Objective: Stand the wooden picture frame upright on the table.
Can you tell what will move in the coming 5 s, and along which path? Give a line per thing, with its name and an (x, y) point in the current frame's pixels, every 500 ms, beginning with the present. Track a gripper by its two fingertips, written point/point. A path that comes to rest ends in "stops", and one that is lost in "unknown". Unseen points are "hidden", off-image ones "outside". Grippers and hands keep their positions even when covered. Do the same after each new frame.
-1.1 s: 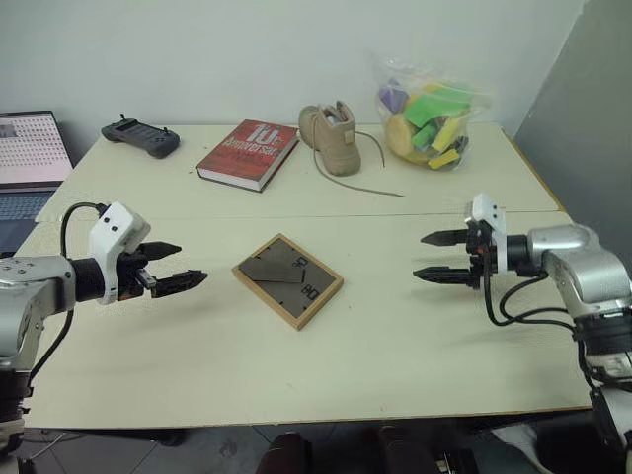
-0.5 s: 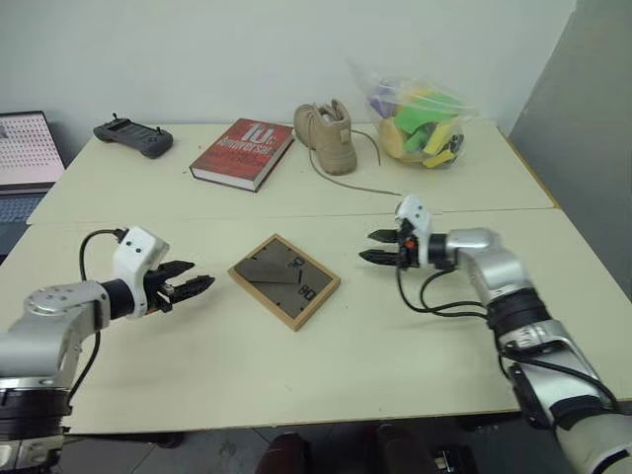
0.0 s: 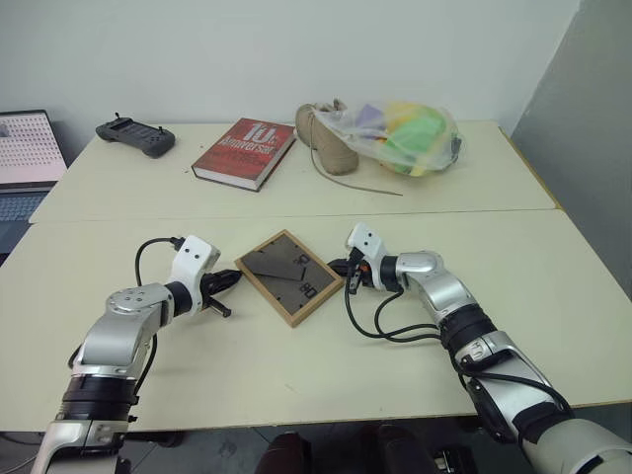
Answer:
wooden picture frame: (290, 278) (311, 287) (337, 298) (342, 300) (331, 301) (317, 302) (317, 271) (318, 219) (314, 212) (313, 232) (316, 233)
left gripper: (241, 272)/(242, 275) (265, 285)/(266, 288) (292, 303)/(293, 306) (279, 326)/(278, 329) (301, 318)/(297, 323) (318, 321)/(312, 328) (319, 293)/(313, 300) (319, 246)/(313, 253) (314, 238)/(308, 245) (307, 250)/(301, 256) (309, 249)/(303, 256)
right gripper: (328, 264)/(328, 267) (345, 269)/(345, 272) (366, 274)/(366, 277) (377, 288)/(377, 291) (366, 292)/(366, 295) (355, 297)/(355, 300) (365, 249)/(362, 255) (351, 180)/(338, 196) (336, 183)/(318, 209) (378, 194)/(362, 227) (372, 204)/(367, 241)

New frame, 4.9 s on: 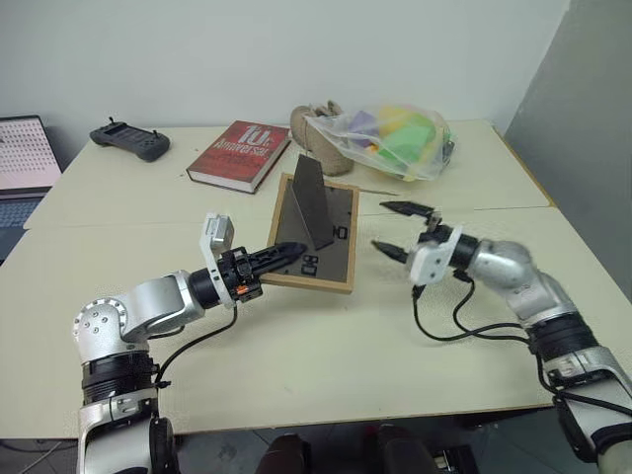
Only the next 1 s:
wooden picture frame: (314, 232) (323, 237) (332, 228)
left gripper: (307, 247)/(301, 254) (318, 256)/(312, 264) (287, 234)/(278, 248)
right gripper: (379, 203)/(371, 242) (341, 205)/(350, 235) (354, 206)/(360, 232)

